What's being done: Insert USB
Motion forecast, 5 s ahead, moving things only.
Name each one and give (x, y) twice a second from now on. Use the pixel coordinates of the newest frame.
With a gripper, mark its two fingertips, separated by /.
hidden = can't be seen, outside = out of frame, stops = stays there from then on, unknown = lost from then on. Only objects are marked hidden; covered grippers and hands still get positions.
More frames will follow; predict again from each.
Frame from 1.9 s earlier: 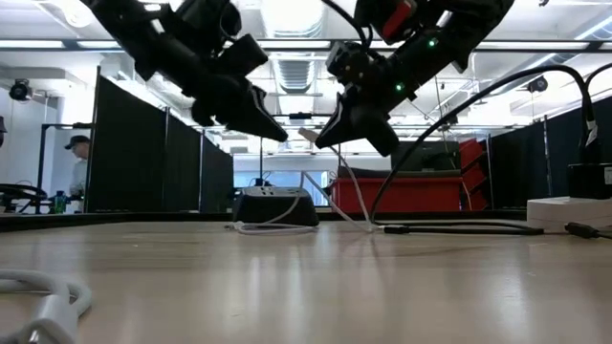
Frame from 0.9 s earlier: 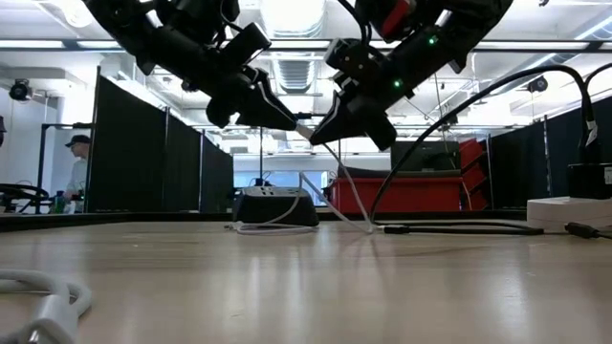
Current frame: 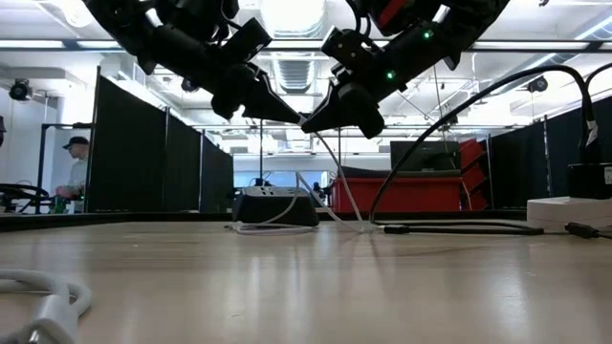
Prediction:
white USB cable: (313, 196) (310, 196) (304, 148) (304, 165) (305, 165) (306, 166) (306, 167) (307, 169) (311, 184) (314, 199) (321, 205)
left gripper: (298, 123)/(302, 118) (296, 121)/(299, 117) (266, 31)/(267, 25) (273, 35)/(274, 30) (274, 34)/(274, 29) (274, 39)/(275, 31) (275, 43)/(275, 34) (272, 56)/(271, 45) (255, 121)/(255, 113) (237, 185)/(239, 180) (229, 222)/(232, 219)
right gripper: (301, 128)/(306, 133) (302, 129)/(307, 134) (311, 28)/(312, 35) (281, 31)/(282, 36) (277, 33)/(279, 38) (278, 35)/(280, 40) (278, 36)/(280, 41) (280, 44)/(282, 48) (286, 98)/(289, 102) (293, 153)/(297, 156) (303, 184)/(308, 186)

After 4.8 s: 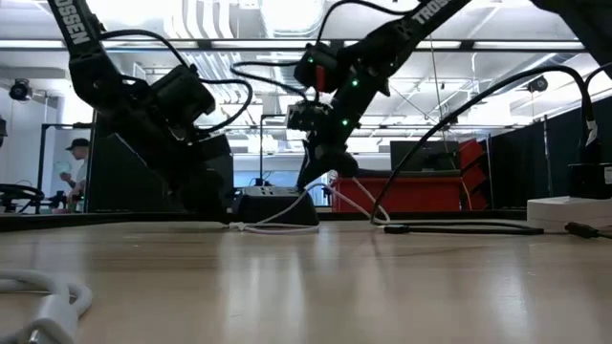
white USB cable: (316, 207) (330, 205) (346, 207) (356, 210) (346, 207) (343, 208) (338, 204) (345, 204) (352, 204) (358, 204) (360, 204)
black power strip: (275, 207) (278, 206) (293, 206) (268, 205) (273, 205) (269, 206) (278, 206) (294, 206) (306, 206) (329, 206) (348, 205)
left gripper: (227, 224)/(229, 221) (230, 219)/(233, 215) (228, 211)/(232, 208) (210, 232)/(215, 228) (223, 226)/(228, 222) (225, 217)/(229, 212) (259, 185)/(263, 180) (271, 184)/(274, 178) (259, 211)/(262, 206) (271, 213)/(276, 208) (280, 205)/(287, 199)
right gripper: (296, 186)/(301, 188) (314, 178)/(319, 180) (334, 166)/(339, 169) (337, 190)/(342, 193) (307, 182)/(312, 184) (308, 181)/(313, 184) (309, 156)/(314, 159) (330, 155)/(336, 158) (342, 155)/(348, 158) (350, 156)/(357, 158) (353, 162)/(359, 163)

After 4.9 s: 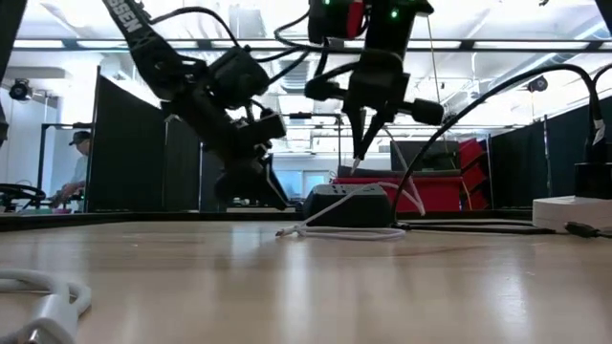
left gripper: (283, 210)/(290, 204) (272, 191)/(278, 183) (268, 186)/(274, 177) (268, 185)/(274, 177) (268, 185)/(274, 176) (269, 184)/(275, 176) (270, 184)/(275, 175) (273, 178)/(278, 170) (313, 180)/(317, 174) (326, 190)/(333, 183) (328, 191)/(334, 183)
right gripper: (356, 159)/(361, 160) (345, 171)/(351, 172) (344, 177)/(350, 178) (338, 176)/(344, 178) (337, 177)/(342, 178) (338, 179)/(344, 180) (342, 179)/(349, 179) stops

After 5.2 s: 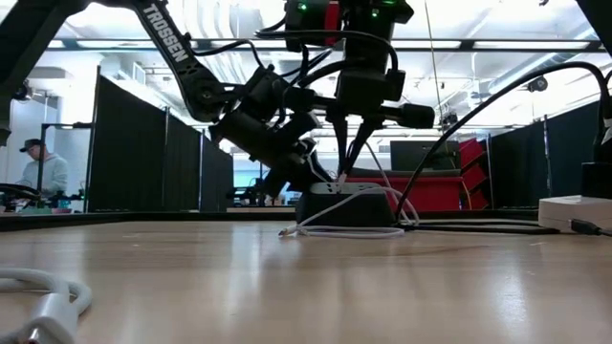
white USB cable: (357, 207) (358, 207) (361, 207) (361, 209) (357, 207) (347, 203) (359, 189) stops
left gripper: (328, 191)/(335, 183) (338, 192)/(345, 185) (342, 190)/(349, 183) (342, 190)/(349, 183) (343, 190)/(349, 183) (343, 190)/(350, 183) (332, 172)/(337, 166) (333, 136)/(338, 129) (328, 141)/(334, 135) (324, 147)/(330, 141) (322, 155)/(328, 149)
right gripper: (341, 174)/(348, 175) (346, 172)/(352, 173) (352, 174)/(358, 175) (351, 180)/(358, 181) (346, 177)/(353, 178) (335, 161)/(340, 161) (349, 126)/(356, 127) (348, 113)/(355, 114) (347, 114)/(354, 115) (346, 115)/(353, 116) (344, 122)/(351, 123)

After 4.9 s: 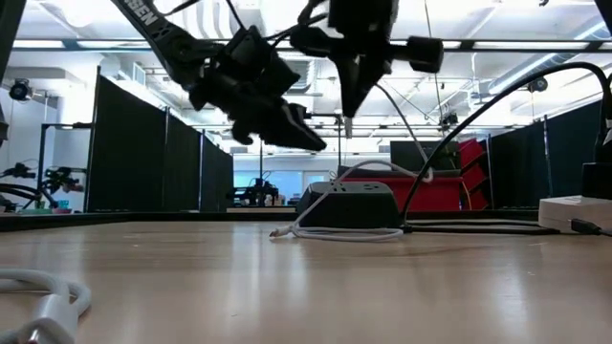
white USB cable: (360, 185) (356, 192) (346, 201) stops
left gripper: (320, 151)/(326, 145) (330, 170)/(336, 163) (336, 183)/(341, 178) (337, 183)/(342, 178) (337, 183)/(342, 178) (336, 183)/(342, 178) (334, 187)/(340, 181) stops
right gripper: (345, 117)/(352, 118) (341, 141)/(347, 142) (337, 160)/(343, 162) (343, 168)/(350, 170) (347, 174)/(355, 176) (339, 175)/(347, 177) stops

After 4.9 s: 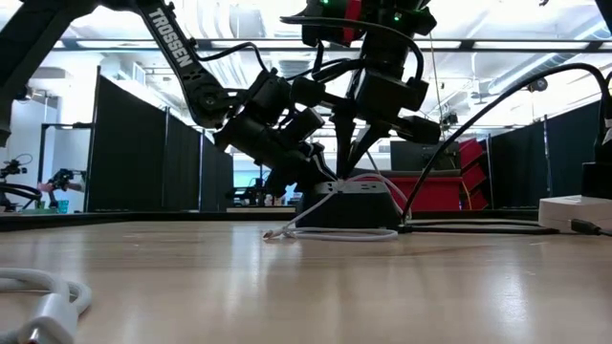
white USB cable: (347, 204) (346, 204) (346, 204) (348, 205) (359, 206) (371, 206) (371, 207) (371, 207) (356, 209) (326, 211) (317, 210)
black power strip: (348, 205) (348, 205) (348, 204) (348, 204) (349, 202) (349, 202) (349, 202) (348, 202) (325, 204) (286, 207) (278, 205)
left gripper: (335, 192)/(341, 183) (334, 192)/(340, 183) (333, 192)/(339, 183) (330, 193)/(337, 184) (322, 197)/(329, 188) (314, 190)/(321, 182) (273, 155)/(277, 151) (246, 63)/(249, 58) (232, 11)/(234, 5) (235, 20)/(237, 14) (234, 25)/(236, 19)
right gripper: (338, 178)/(345, 179) (336, 177)/(342, 178) (334, 177)/(340, 178) (333, 177)/(345, 178) (329, 175)/(361, 177) (325, 148)/(368, 165) (363, 126)/(397, 139) (367, 160)/(384, 166) (349, 193)/(356, 196) (320, 192)/(326, 195) (321, 177)/(327, 180)

